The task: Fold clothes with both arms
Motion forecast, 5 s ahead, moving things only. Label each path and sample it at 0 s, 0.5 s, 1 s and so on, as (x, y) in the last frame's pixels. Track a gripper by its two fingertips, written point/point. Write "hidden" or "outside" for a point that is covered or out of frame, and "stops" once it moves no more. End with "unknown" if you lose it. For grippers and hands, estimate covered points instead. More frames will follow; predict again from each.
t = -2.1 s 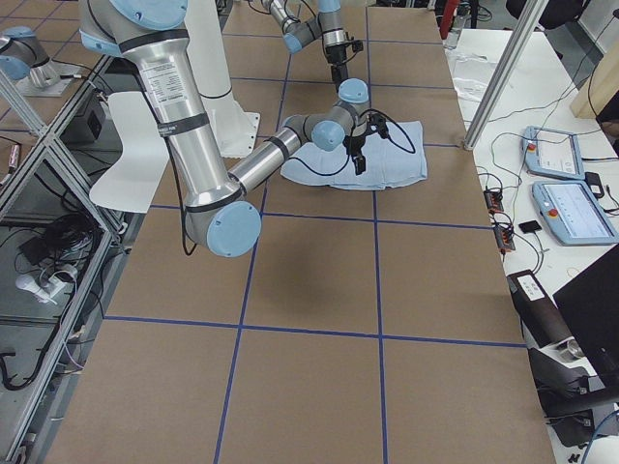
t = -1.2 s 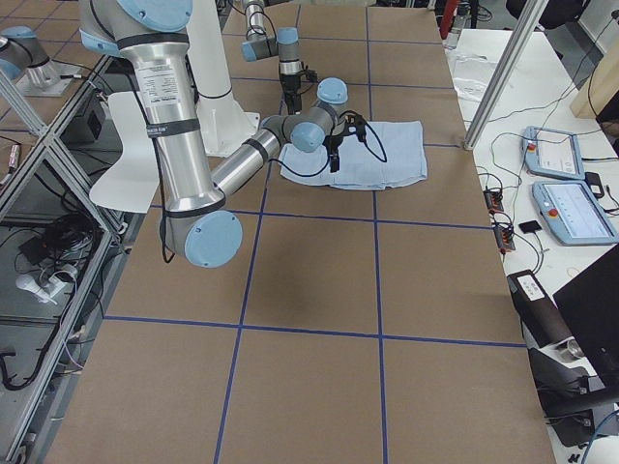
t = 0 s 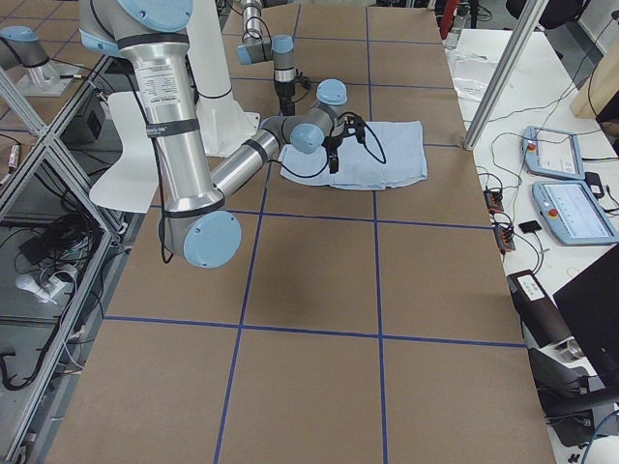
robot's right gripper: (328, 152)/(332, 172) (328, 152)/(332, 173) (328, 152)/(332, 173) (322, 149)/(323, 169) (308, 141)/(303, 160) (296, 141)/(284, 156) (294, 151)/(281, 163) (291, 154)/(279, 167) stops

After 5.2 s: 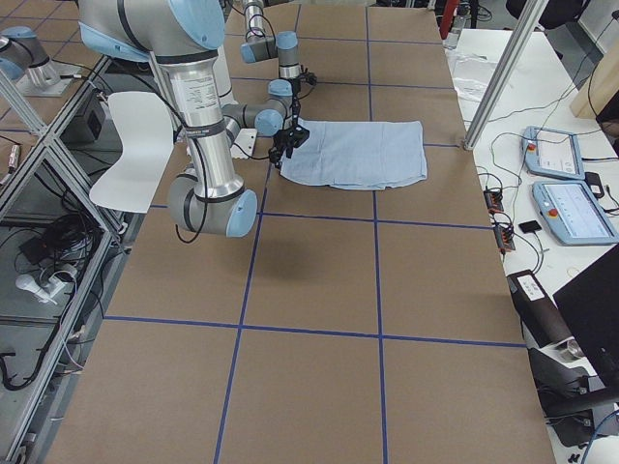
light blue garment: (355, 155) (355, 155) (355, 155) (355, 155) (355, 155) (355, 155) (355, 154) (355, 154) (346, 150) (335, 147) (323, 143)
robot's left gripper: (295, 123)/(295, 123) (295, 123)/(295, 123) (295, 123)/(295, 123) (295, 123)/(295, 124) (295, 123)/(295, 124) (295, 124)/(295, 124) (295, 124)/(295, 124) (295, 122)/(295, 122) (292, 111)/(292, 111) (280, 100)/(280, 100) (263, 92)/(263, 92)
robot's right gripper: (288, 158)/(278, 168) (286, 158)/(275, 168) (285, 158)/(276, 167) (285, 159)/(276, 167) (285, 159)/(277, 167) (283, 162)/(281, 164) (282, 163)/(282, 163) (283, 157)/(282, 157) (282, 150)/(281, 150) (274, 135)/(274, 135) (259, 117)/(259, 117)

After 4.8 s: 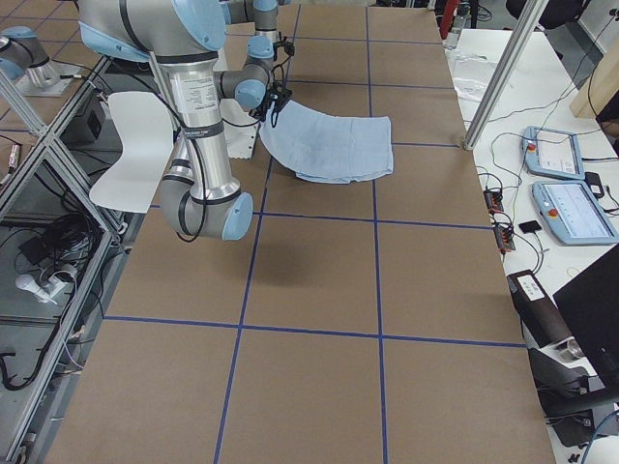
light blue garment: (328, 144) (315, 141) (302, 139) (304, 139) (309, 141) (313, 142) (315, 142) stops
robot's left gripper: (270, 97)/(270, 97) (251, 78)/(251, 78) (252, 72)/(252, 72) (282, 79)/(282, 79) (297, 93)/(297, 93) (310, 93)/(310, 93) (327, 97)/(327, 97) (338, 101)/(338, 101) (340, 105)/(340, 105) (343, 107)/(343, 107) (345, 107)/(345, 107)
robot's right gripper: (264, 122)/(264, 122) (251, 110)/(251, 110) (256, 108)/(256, 108) (282, 114)/(282, 115) (300, 126)/(300, 127) (316, 127)/(316, 127) (329, 130)/(329, 130) (334, 136)/(334, 136) (339, 139)/(339, 139) (341, 141)/(341, 141) (344, 143)/(343, 143)

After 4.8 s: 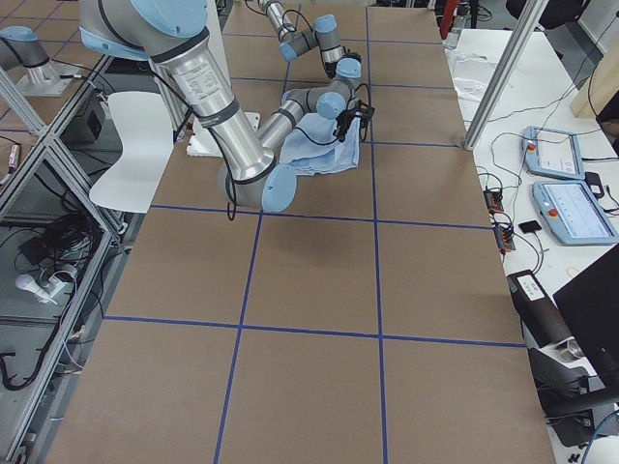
robot's left gripper: (345, 107)/(345, 107) (346, 107)/(346, 107) (351, 99)/(356, 101) (353, 90)/(361, 93) (361, 70)/(368, 74) (370, 34)/(372, 42) outside/(365, 4) outside outside outside outside
robot's right gripper: (342, 143)/(342, 143) (346, 143)/(346, 143) (353, 139)/(347, 148) (358, 130)/(350, 146) (375, 132)/(371, 149) (389, 167)/(392, 186) (378, 228)/(386, 255) (353, 267)/(361, 298) (346, 285)/(352, 317) (353, 276)/(354, 308) (346, 289)/(344, 322)

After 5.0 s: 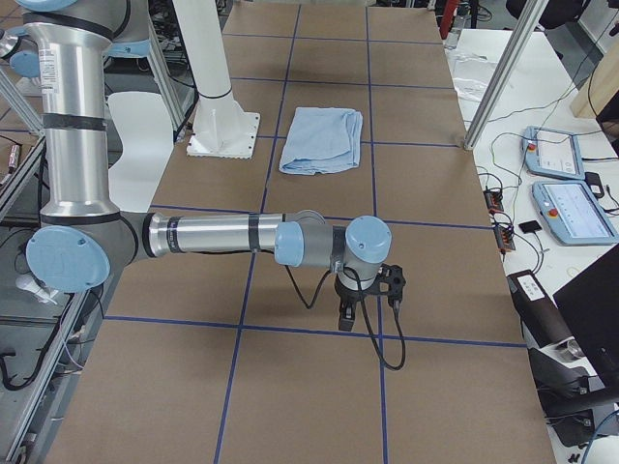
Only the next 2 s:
robot's right gripper: (347, 287)/(345, 320) (341, 300)/(337, 334) stops

